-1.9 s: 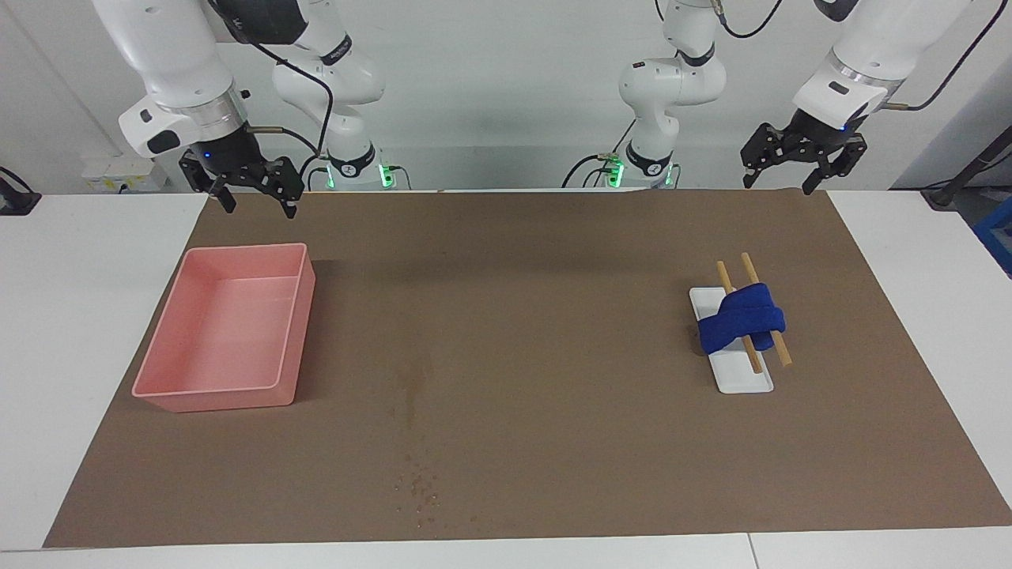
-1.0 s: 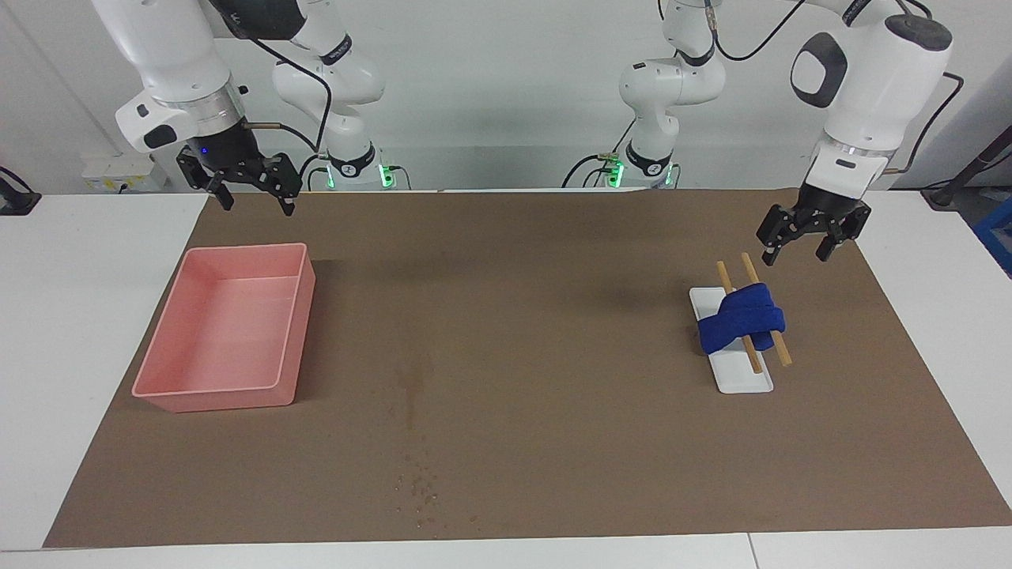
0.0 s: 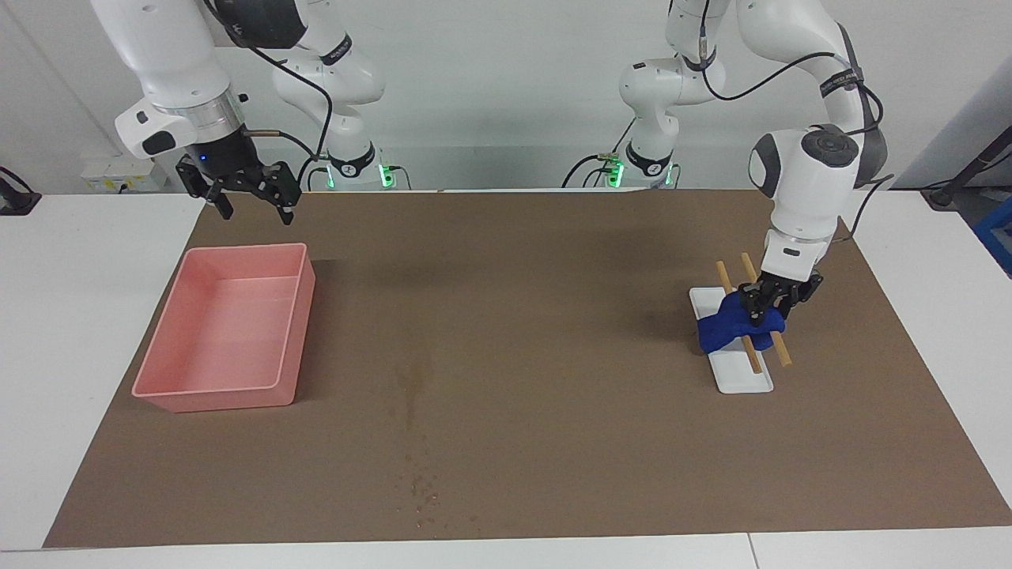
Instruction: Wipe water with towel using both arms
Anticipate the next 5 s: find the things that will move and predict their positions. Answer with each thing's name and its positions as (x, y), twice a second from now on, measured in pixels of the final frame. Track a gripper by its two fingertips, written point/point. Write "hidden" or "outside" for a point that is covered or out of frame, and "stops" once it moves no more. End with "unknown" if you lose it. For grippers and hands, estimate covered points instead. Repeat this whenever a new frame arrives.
blue towel: (742, 319) (741, 321) (723, 317) (637, 299) (564, 295) (485, 278) (442, 264) (432, 261) (433, 262) (430, 265) (411, 296)
robot's left gripper: (756, 325)/(785, 317) (771, 321)/(781, 318) (777, 305)/(783, 301) (676, 289)/(676, 284) (575, 278)/(570, 272) (499, 254)/(493, 248) (469, 237)/(464, 230) (460, 231)/(455, 224) (461, 231)/(456, 224) (461, 231)/(456, 225) (492, 241)/(468, 215)
robot's right gripper: (231, 215)/(287, 220) (231, 215)/(287, 220) (230, 213)/(287, 218) (249, 212)/(302, 217) (301, 203)/(343, 216) (377, 206)/(396, 232) (424, 222)/(437, 252) (433, 229)/(444, 255) (439, 241)/(445, 255) (439, 245)/(443, 253) (411, 280)/(415, 286)

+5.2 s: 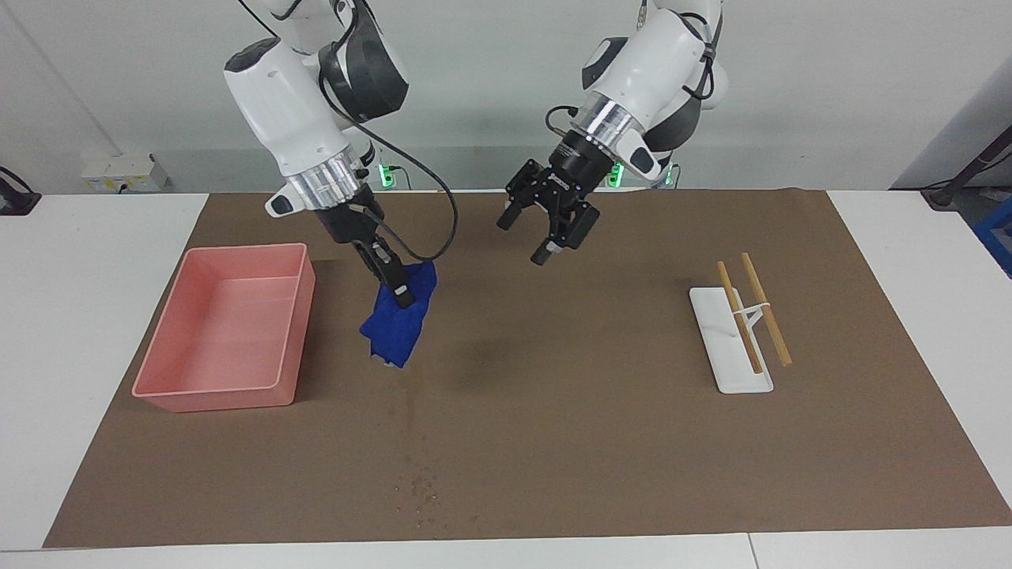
blue towel: (398, 316) (397, 376) (405, 423) (414, 415) (411, 376) (404, 337) (390, 307) (320, 291) (253, 298) (234, 319) (244, 319)
robot's left gripper: (540, 263)/(508, 231) (622, 289)/(621, 268) (720, 291)/(757, 282) (748, 230)/(802, 230) (755, 176)/(811, 178) (763, 189)/(817, 190) (756, 187)/(810, 189) (756, 187)/(810, 189) (756, 187)/(810, 189) (756, 187)/(810, 189) (747, 187)/(802, 189)
robot's right gripper: (401, 303)/(407, 308) (401, 382)/(408, 386) (410, 414)/(417, 419) (419, 397)/(426, 402) (417, 358)/(423, 364) (407, 314)/(413, 320) (395, 286)/(401, 293) (328, 266)/(334, 272) (231, 268)/(237, 273) (232, 302)/(239, 306) (245, 302)/(253, 306)

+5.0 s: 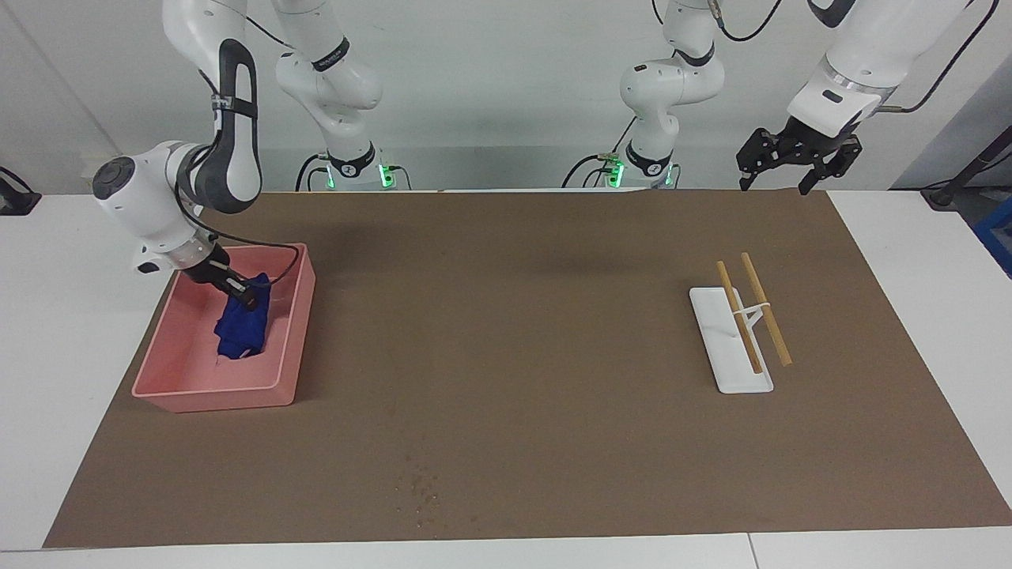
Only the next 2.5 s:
robot's right gripper: (245, 302)/(253, 306) (232, 290)/(260, 305) (210, 258)/(251, 270) (234, 238)/(286, 244) (228, 221)/(284, 226) (229, 210)/(286, 215)

